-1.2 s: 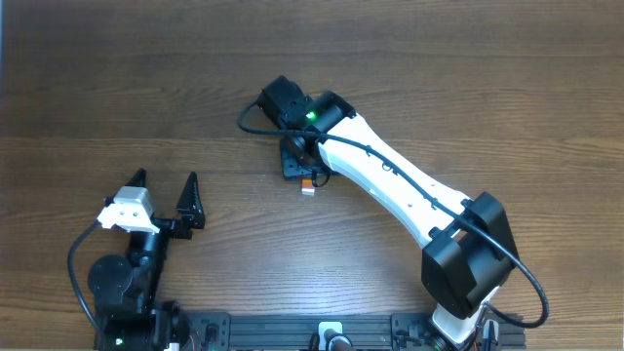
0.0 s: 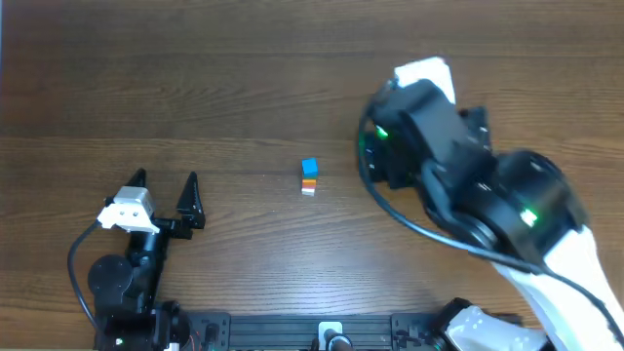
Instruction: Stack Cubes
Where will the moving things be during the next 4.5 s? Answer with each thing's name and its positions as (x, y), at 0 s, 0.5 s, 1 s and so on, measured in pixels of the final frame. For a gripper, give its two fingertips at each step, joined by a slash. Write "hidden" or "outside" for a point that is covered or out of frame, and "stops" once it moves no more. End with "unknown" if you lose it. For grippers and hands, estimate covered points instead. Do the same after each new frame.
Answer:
robot's right gripper: (376, 135)/(445, 120) (423, 155)/(489, 153) (439, 172)/(501, 171) (431, 185)/(490, 181) (423, 185)/(477, 180) (421, 181)/(474, 177) stops

